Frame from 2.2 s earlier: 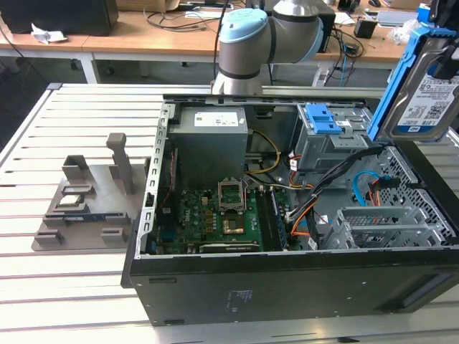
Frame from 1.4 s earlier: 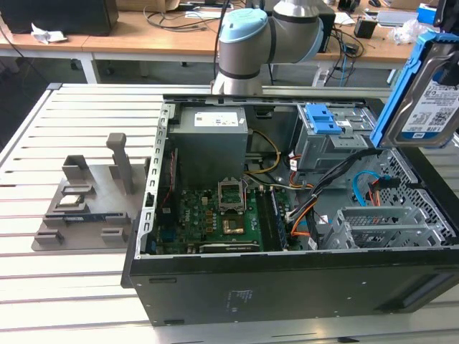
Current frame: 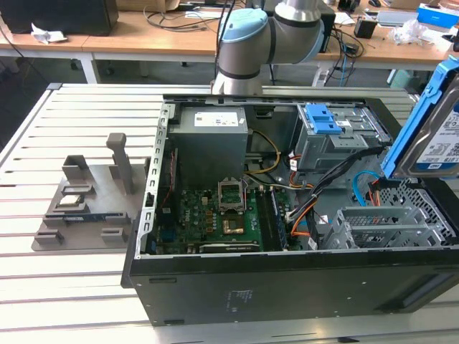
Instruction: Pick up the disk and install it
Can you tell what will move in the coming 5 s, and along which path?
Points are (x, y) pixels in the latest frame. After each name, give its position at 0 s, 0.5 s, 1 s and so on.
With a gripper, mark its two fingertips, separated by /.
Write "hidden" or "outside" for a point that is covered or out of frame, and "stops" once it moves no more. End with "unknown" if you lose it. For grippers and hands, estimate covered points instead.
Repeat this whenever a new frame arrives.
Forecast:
hard disk in blue caddy: (450, 122) (453, 130) (454, 137) (453, 143) (448, 149) (437, 153) (425, 159) (418, 163) (415, 166) (412, 168) (410, 170)
black two-finger gripper: outside outside outside outside outside (456, 149)/(450, 142) (443, 155)/(436, 148) (435, 159)/(429, 152) (432, 163)/(426, 155) (429, 165)/(423, 157) (427, 167)/(421, 159)

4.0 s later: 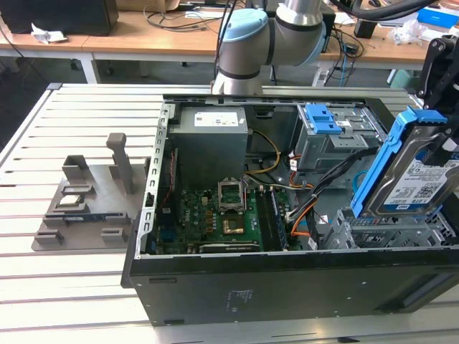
hard disk in blue caddy: (415, 166) (412, 168) (410, 170) (407, 172) (405, 174) (402, 178) (398, 184) (394, 189) (393, 192) (389, 199) (374, 229)
black two-finger gripper: (432, 163)/(426, 155) (429, 165)/(423, 157) (427, 167)/(421, 159) (424, 169)/(418, 161) (422, 171)/(416, 163) (417, 176)/(412, 168) (413, 181)/(408, 173) (408, 187)/(403, 178) (406, 189)/(401, 181) (405, 191)/(399, 180) (405, 191)/(393, 172)

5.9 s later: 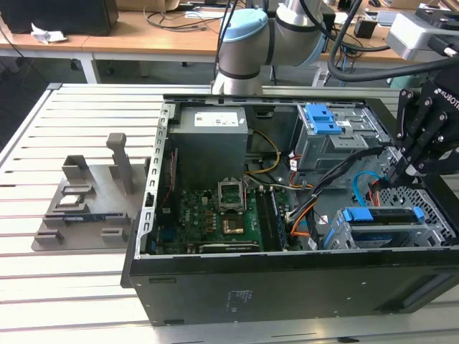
black two-finger gripper: (397, 183)/(394, 179) (401, 184)/(398, 180) (405, 185)/(402, 180) (409, 185)/(406, 181) (413, 186)/(410, 181) (420, 184)/(417, 180) (424, 181)/(421, 177) (423, 176)/(420, 172) (420, 175)/(418, 171) (416, 175)/(413, 171) (408, 175)/(405, 171)

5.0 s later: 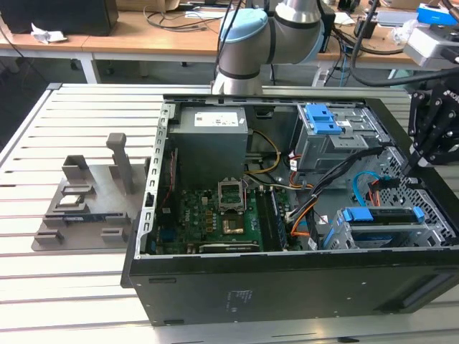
black power connector with red wires: (386, 184) (386, 184) (386, 184) (386, 184) (386, 184) (385, 186) (386, 189) (390, 192) (393, 196) (394, 200) (395, 204)
black two-finger gripper: (408, 175)/(405, 171) (404, 177)/(401, 173) (403, 180)/(397, 171) (404, 186)/(393, 169) (397, 193)/(387, 177) (393, 191)/(388, 182) (392, 192)/(390, 187) (395, 196)/(392, 191) (397, 200)/(395, 196) (398, 203)/(396, 199) (399, 207)/(397, 202)

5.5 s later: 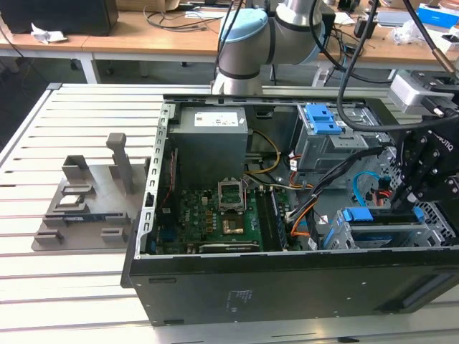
black two-finger gripper: (399, 210)/(397, 206) (399, 211)/(396, 207) (399, 210)/(397, 206) (401, 205)/(399, 201) (404, 200)/(401, 196) (406, 195)/(403, 191) (409, 192)/(405, 187) (411, 189)/(408, 184) (413, 186)/(410, 181) (414, 186)/(410, 179) (415, 186)/(411, 178)

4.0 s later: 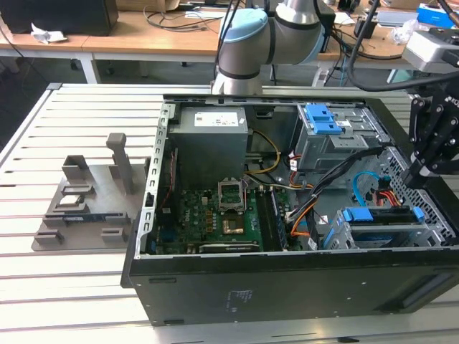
black two-finger gripper: (413, 186)/(410, 181) (414, 186)/(410, 179) (415, 186)/(411, 178) (415, 186)/(411, 176) (415, 186)/(410, 174) (411, 186)/(405, 173) (407, 185)/(400, 172) (403, 184)/(395, 172) (399, 184)/(390, 171) (395, 188)/(388, 176) (391, 193)/(385, 184)

